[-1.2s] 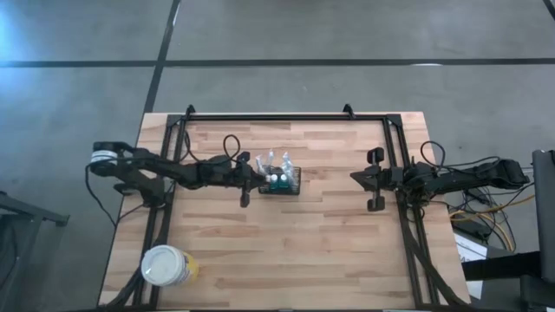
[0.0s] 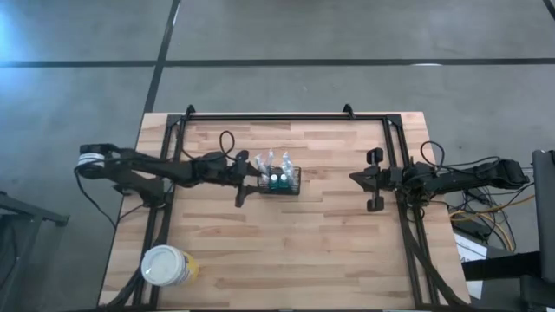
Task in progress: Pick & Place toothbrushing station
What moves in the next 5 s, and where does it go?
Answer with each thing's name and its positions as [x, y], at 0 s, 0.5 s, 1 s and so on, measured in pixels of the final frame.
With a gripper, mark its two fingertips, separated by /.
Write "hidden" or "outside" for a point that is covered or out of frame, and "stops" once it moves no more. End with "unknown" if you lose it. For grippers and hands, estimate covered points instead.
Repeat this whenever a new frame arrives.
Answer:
robot's left gripper: [270, 174]/[269, 186] [253, 171]/[252, 184] [230, 171]/[230, 172] [220, 167]/[220, 167] [209, 168]/[209, 168] [212, 168]/[212, 168] [212, 164]/[212, 164] [215, 169]/[215, 169] [215, 166]/[215, 166] stops
robot's right gripper: [350, 175]/[350, 175] [350, 175]/[350, 175] [350, 175]/[350, 175] [350, 170]/[350, 170] [348, 169]/[348, 169] [349, 165]/[349, 165] stops

